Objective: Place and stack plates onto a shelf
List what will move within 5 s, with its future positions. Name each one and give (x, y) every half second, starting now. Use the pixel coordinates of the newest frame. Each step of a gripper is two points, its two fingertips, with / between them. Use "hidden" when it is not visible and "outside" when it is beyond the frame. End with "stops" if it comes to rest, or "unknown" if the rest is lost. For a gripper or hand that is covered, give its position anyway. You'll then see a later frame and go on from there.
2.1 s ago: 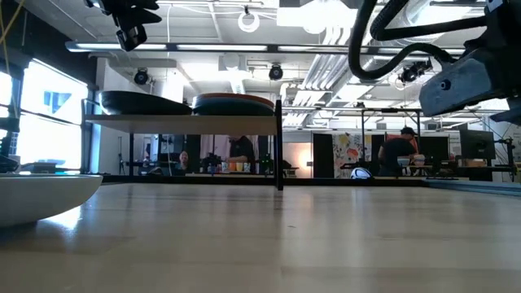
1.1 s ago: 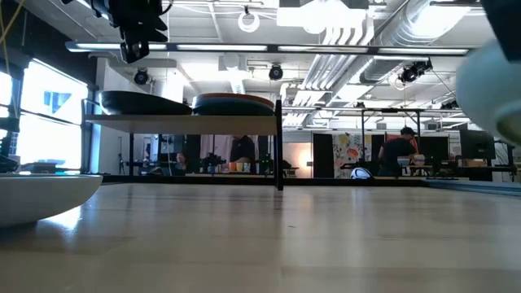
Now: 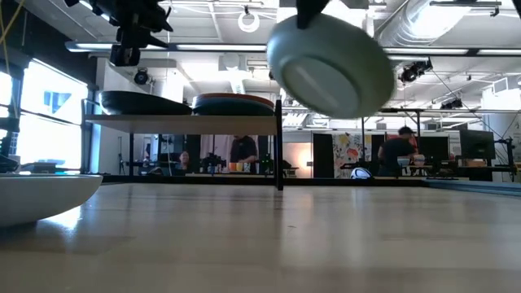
pale green plate: (331, 66) (275, 46) (259, 44) (244, 43) (233, 42) (229, 41) (225, 40) (221, 44) (204, 42) (179, 44) (162, 62)
robot's left gripper: (166, 47)/(170, 34) (167, 51)/(173, 39) (172, 67)/(178, 56) (179, 68)/(186, 58) (181, 72)/(189, 62) (184, 71)/(187, 68) (185, 72)/(185, 72) (182, 78)/(183, 77) (167, 75)/(167, 75) (146, 65)/(146, 65) (113, 58)/(113, 58)
robot's right gripper: (307, 32)/(307, 32) (276, 17)/(276, 17) (275, 26)/(275, 26) (277, 26)/(277, 26) (268, 26)/(268, 26) (267, 27)/(267, 27) (264, 25)/(261, 25) (272, 25)/(263, 25) (291, 27)/(284, 29) stops

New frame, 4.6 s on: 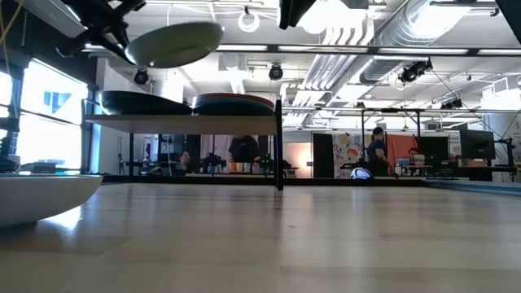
pale green plate: (174, 45) (160, 66) (145, 88) (146, 96) stops
robot's left gripper: (138, 64)/(138, 64) (105, 63)/(105, 63) (103, 81)/(103, 81) (105, 95)/(106, 95) (108, 94)/(113, 94) (104, 86)/(112, 85) (99, 87)/(106, 86) (109, 71)/(114, 67) (102, 41)/(104, 34) (86, 28)/(85, 18) (59, 53)/(54, 42)
robot's right gripper: (291, 27)/(284, 29) (291, 26)/(284, 29) (291, 25)/(285, 29) (291, 24)/(285, 28) (291, 25)/(285, 29) (290, 25)/(284, 30) (286, 24)/(281, 28) (278, 18)/(277, 26) outside/(237, 2) outside/(226, 10) outside/(226, 7)

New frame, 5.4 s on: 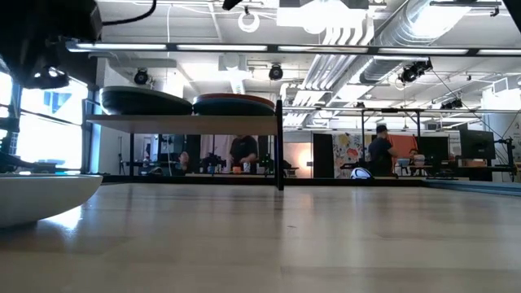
white plate: (16, 199) (16, 199) (16, 199) (16, 199) (16, 198) (13, 184) (14, 141) (39, 73) (76, 33) (109, 35) (142, 49)
robot's left gripper: (26, 78)/(18, 66) (12, 113)/(4, 104) (12, 151)/(3, 146) (8, 176)/outside outside outside (4, 138)/(4, 138) (20, 102)/(20, 102) (65, 65)/(65, 65) (84, 51)/(84, 51) (102, 49)/(102, 49)
robot's right gripper: outside/(227, 5) outside/(227, 4) outside/(227, 4) outside/(227, 1) outside outside/(230, 1) outside/(230, 1) (224, 1)/(242, 18) (245, 46)/(258, 52) (252, 70)/(262, 71) (246, 75)/(252, 74)

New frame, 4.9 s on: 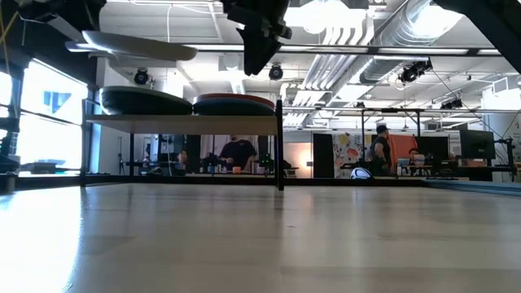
white plate: (139, 47) (153, 55) (134, 71) (142, 84) (147, 88) (148, 90) (152, 92) stops
robot's left gripper: (100, 47)/(100, 47) (123, 58)/(123, 58) (96, 61)/(96, 61) (102, 71)/(102, 71) (107, 78)/(108, 78) (107, 78)/(111, 78) (110, 73)/(115, 73) (102, 68)/(107, 68) (100, 87)/(106, 87) stops

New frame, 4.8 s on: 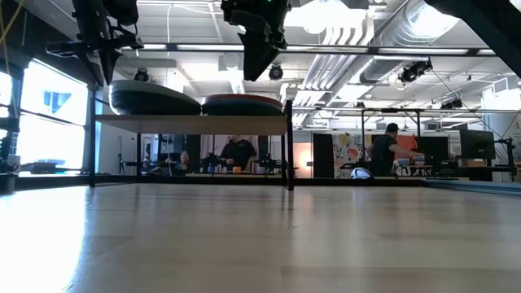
robot's left gripper: (103, 85)/(109, 84) (105, 86)/(110, 85) (106, 88)/(111, 88) (98, 83)/(104, 82) (118, 50)/(122, 48) (126, 80)/(129, 77) (148, 93)/(149, 90) (152, 81)/(153, 78) (150, 48)/(150, 45) (147, 71)/(146, 67) (147, 86)/(144, 82)
robot's right gripper: (246, 79)/(251, 80) (246, 79)/(251, 80) (246, 79)/(251, 80) (248, 80)/(254, 81) (275, 84)/(278, 84) (304, 77)/(309, 78) (315, 73)/(320, 78) (323, 82)/(328, 88) (323, 82)/(328, 88) (323, 85)/(327, 91) (322, 86)/(327, 92)

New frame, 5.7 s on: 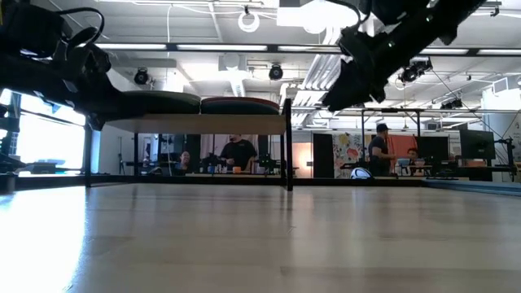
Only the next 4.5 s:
robot's left gripper: (145, 113)/(144, 110) (145, 113)/(144, 110) (145, 113)/(144, 110) (145, 111)/(144, 108) (141, 84)/(140, 80) (139, 76)/(137, 71) (134, 71)/(132, 66) (126, 64)/(122, 58) stops
robot's right gripper: (322, 103)/(327, 108) (336, 135)/(340, 139) (373, 175)/(374, 179) (389, 189)/(389, 192) (388, 188)/(388, 191) (385, 150)/(385, 156) (387, 72)/(384, 84) (402, 36)/(397, 50) (399, 74)/(395, 86) (399, 75)/(395, 87)

